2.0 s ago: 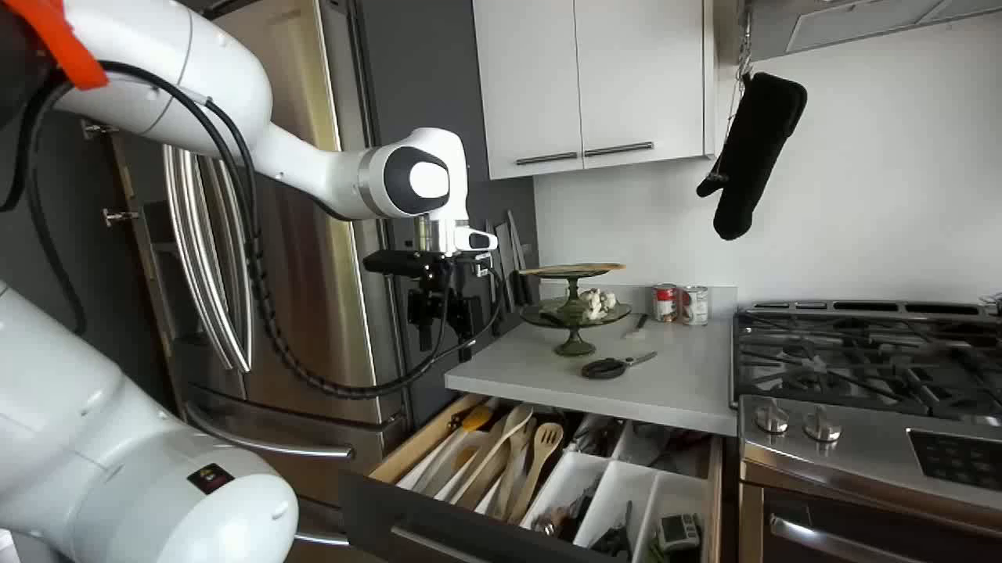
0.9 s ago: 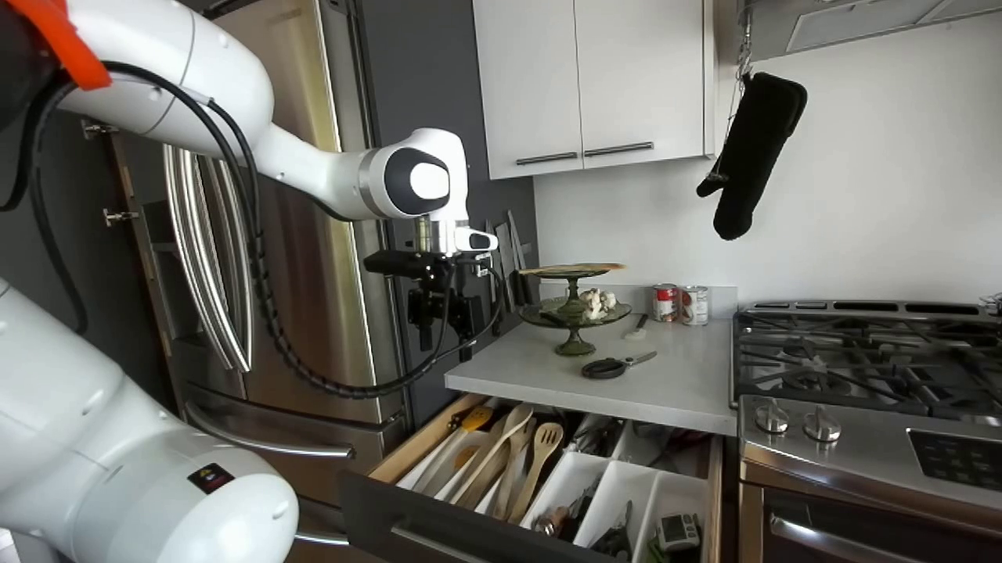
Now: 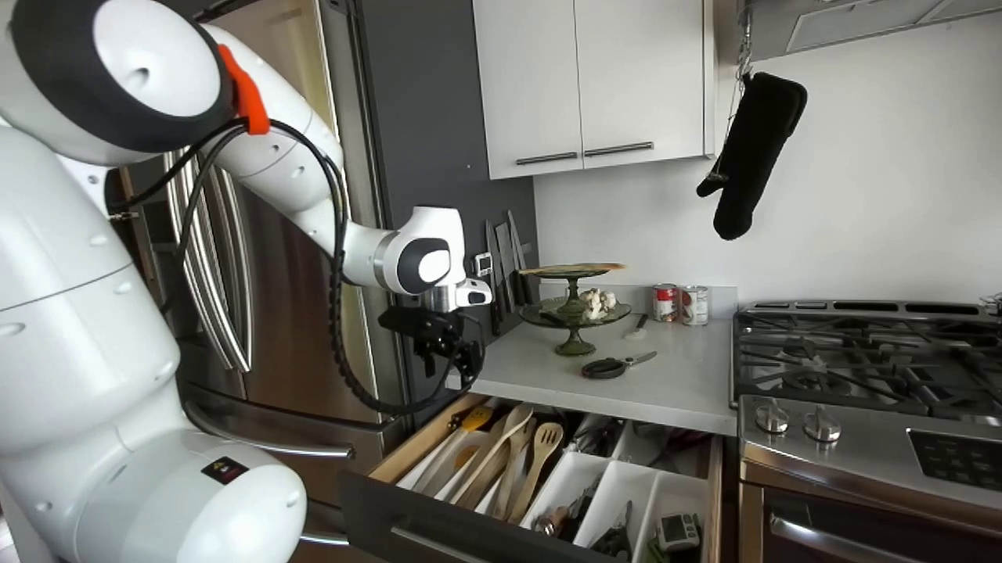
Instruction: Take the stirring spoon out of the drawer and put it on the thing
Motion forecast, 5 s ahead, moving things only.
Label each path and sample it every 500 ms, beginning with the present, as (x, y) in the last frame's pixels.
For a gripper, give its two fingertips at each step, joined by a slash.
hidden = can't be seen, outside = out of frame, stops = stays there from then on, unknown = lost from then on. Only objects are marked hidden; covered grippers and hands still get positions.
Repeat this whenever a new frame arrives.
gripper: (467, 389)/(433, 376) (465, 410)/(432, 397) (465, 411)/(432, 399) (467, 434)/(432, 420) (461, 444)/(433, 432) (462, 449)/(439, 439) (458, 453)/(445, 447) (461, 455)/(448, 449) (457, 454)/(451, 451) (461, 443)/(455, 440) (457, 432)/(450, 430)

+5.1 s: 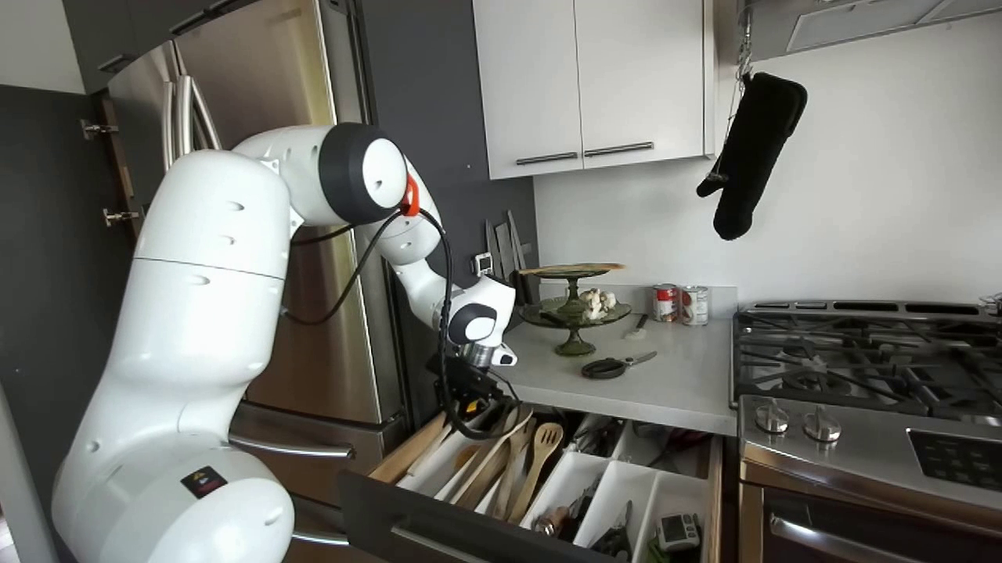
orange and cream stirring spoon: (446, 435) (446, 429) (445, 423) (448, 416) (459, 408) (489, 363) (503, 344) (515, 327) (528, 310) (537, 304) (544, 305)
gripper: (454, 431)/(448, 428) (441, 433)/(435, 429) (432, 432)/(425, 428) (461, 410)/(454, 408) (465, 406)/(458, 405) (500, 365)/(493, 366) (527, 331)/(521, 333) (540, 311)/(535, 315) (540, 310)/(535, 314) (546, 303)/(541, 307) (549, 304)/(545, 309)

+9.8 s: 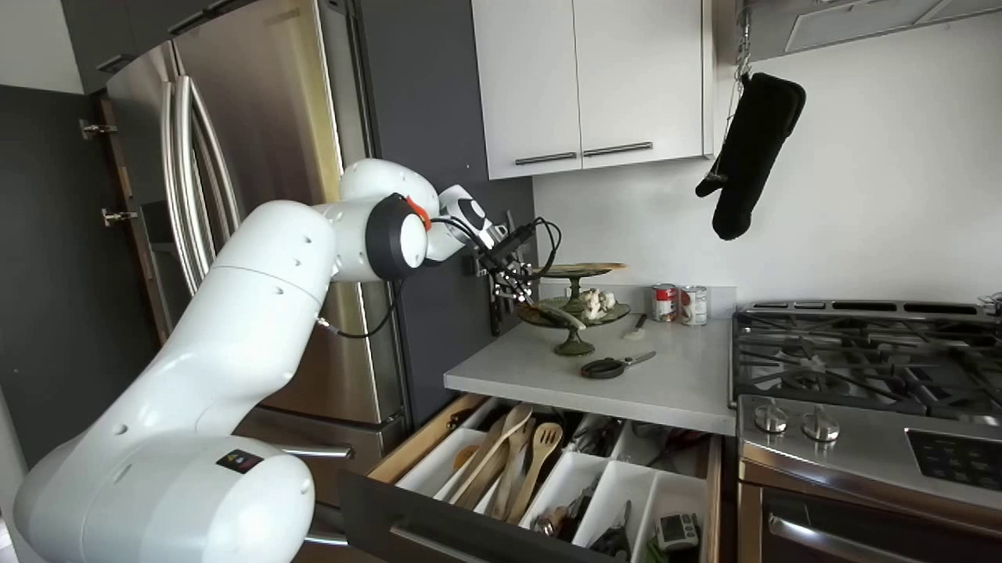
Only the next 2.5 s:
gripper: (534, 303)/(534, 304) (509, 294)/(508, 294) (477, 280)/(476, 280) (486, 303)/(486, 303) (484, 362)/(472, 359) (476, 364)/(447, 355)

